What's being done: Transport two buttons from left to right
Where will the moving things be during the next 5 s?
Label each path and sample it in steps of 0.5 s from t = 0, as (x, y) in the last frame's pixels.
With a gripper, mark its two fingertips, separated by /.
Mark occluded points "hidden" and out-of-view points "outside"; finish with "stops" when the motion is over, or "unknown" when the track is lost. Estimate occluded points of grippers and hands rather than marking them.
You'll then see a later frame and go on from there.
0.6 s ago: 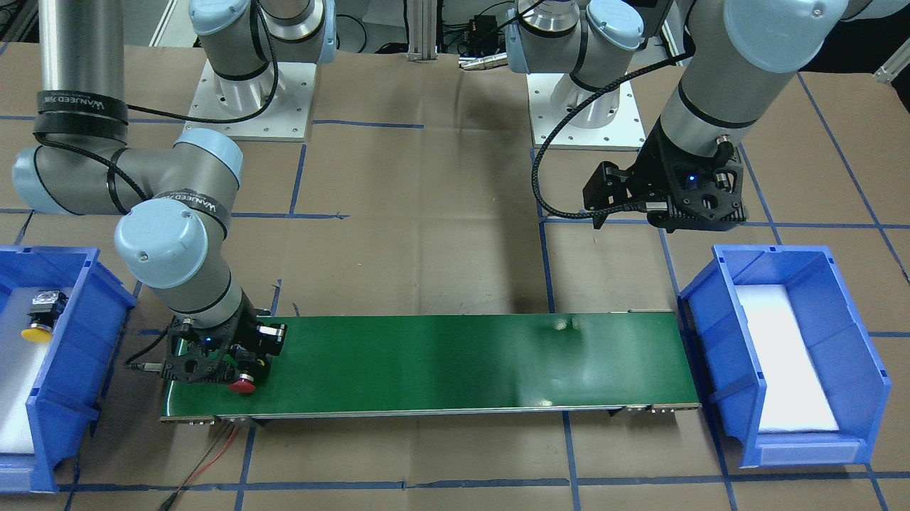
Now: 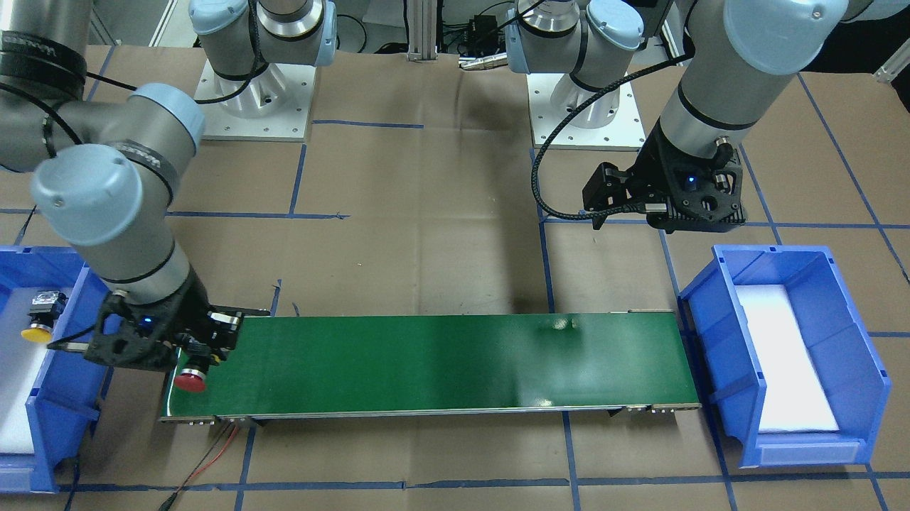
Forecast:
red push button: (193, 369) hidden hidden hidden hidden hidden (13, 394) stops
robot's right gripper: (226, 352)/(198, 349) (72, 346)/(40, 344) outside (7, 367)/outside (30, 370)/(3, 371) (39, 374)/(13, 375) (37, 382)/outside (32, 382)/outside (9, 355)/outside (81, 283)/(8, 273) (250, 199)/(179, 189)

